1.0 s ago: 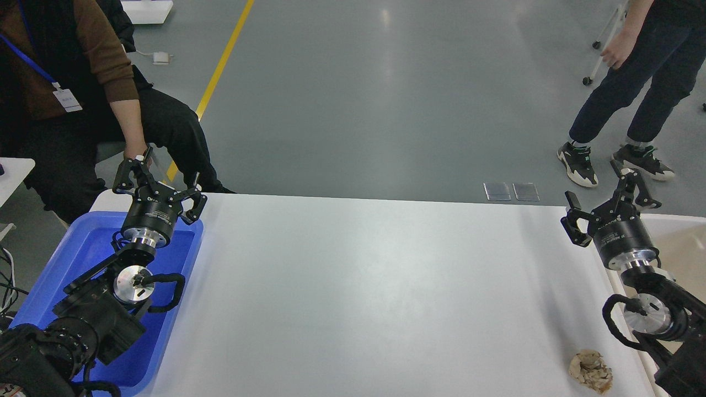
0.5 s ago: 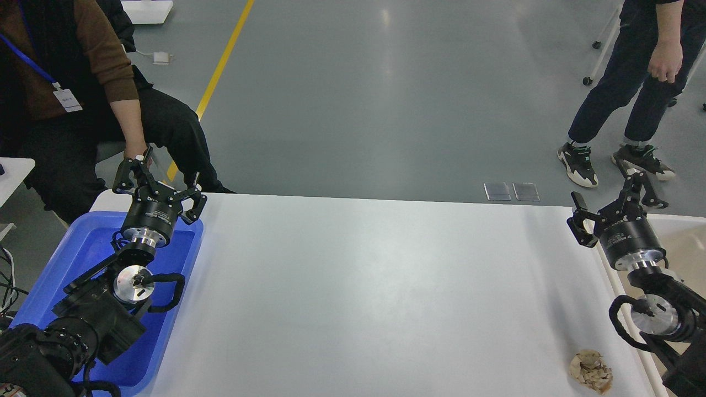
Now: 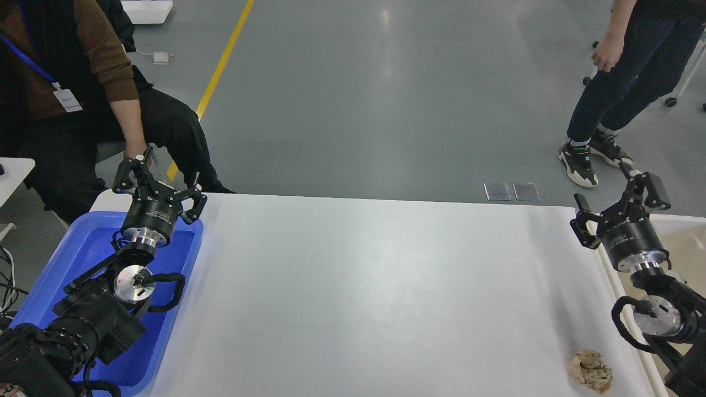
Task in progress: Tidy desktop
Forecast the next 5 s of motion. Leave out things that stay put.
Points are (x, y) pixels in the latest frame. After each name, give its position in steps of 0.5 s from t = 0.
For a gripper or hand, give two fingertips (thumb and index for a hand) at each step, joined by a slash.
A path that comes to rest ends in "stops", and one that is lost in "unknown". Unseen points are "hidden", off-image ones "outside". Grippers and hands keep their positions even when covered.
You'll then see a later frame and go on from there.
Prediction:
crumpled brown paper ball: (591, 371) (591, 371) (591, 371) (591, 371) (591, 371) (591, 371) (591, 371) (591, 371) (587, 368) (583, 366) (582, 359)
hand on the left: outside outside outside (526, 14)/(521, 22) (494, 11)/(490, 19) (455, 12)/(452, 20) (459, 1)/(455, 6) (446, 13)/(443, 21) (434, 19)/(431, 28) (409, 25)/(406, 34) (397, 28)/(395, 37)
hand on the right: (592, 58)/(597, 68) (597, 47)/(601, 54) (573, 27)/(578, 35) (631, 6)/(632, 14) (607, 8)/(607, 18) (537, 4)/(539, 13) (511, 13)/(513, 22) (526, 41)/(529, 48) (514, 36)/(517, 44) (484, 26)/(488, 34) (476, 14)/(479, 22)
robot's right gripper: (629, 161)/(587, 189) (627, 161)/(586, 188) (627, 168)/(593, 200) (634, 176)/(623, 212) (612, 229)/(636, 252) (574, 291)/(607, 302) (565, 320)/(599, 326) (565, 342)/(600, 347) (567, 350)/(598, 355) (560, 349)/(581, 352) (567, 355)/(567, 355)

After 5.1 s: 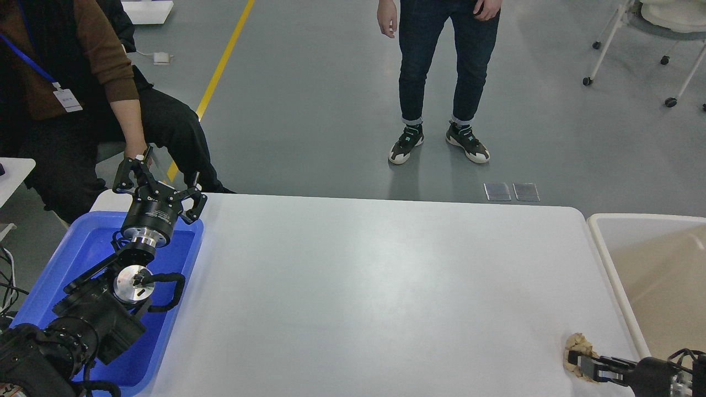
crumpled brown paper ball: (581, 357) (575, 286) (567, 190) (623, 113) hidden hidden hidden (704, 315) hidden hidden hidden
hand on the left: (395, 29)/(393, 37) (435, 29)/(431, 38) (470, 31)/(465, 41) (486, 43)/(482, 53) (488, 58)/(483, 69) (489, 65)/(484, 76) (484, 68)/(478, 79) (476, 70)/(471, 81) (488, 60)/(482, 71) (501, 50)/(495, 61) (529, 41)/(523, 52)
hand on the right: (474, 12)/(478, 20) (502, 10)/(503, 17) (540, 7)/(537, 13) (539, 9)/(536, 15) (537, 10)/(535, 18) (535, 9)/(532, 15) (532, 9)/(530, 16) (529, 10)/(527, 17) (539, 9)/(536, 17) (551, 9)/(547, 17) (563, 11)/(560, 18)
robot's right gripper: (568, 352)/(568, 352) (567, 296)/(567, 296) (548, 197)/(548, 197) (605, 101)/(605, 101) outside outside outside outside outside (703, 262)/outside (704, 192)/outside

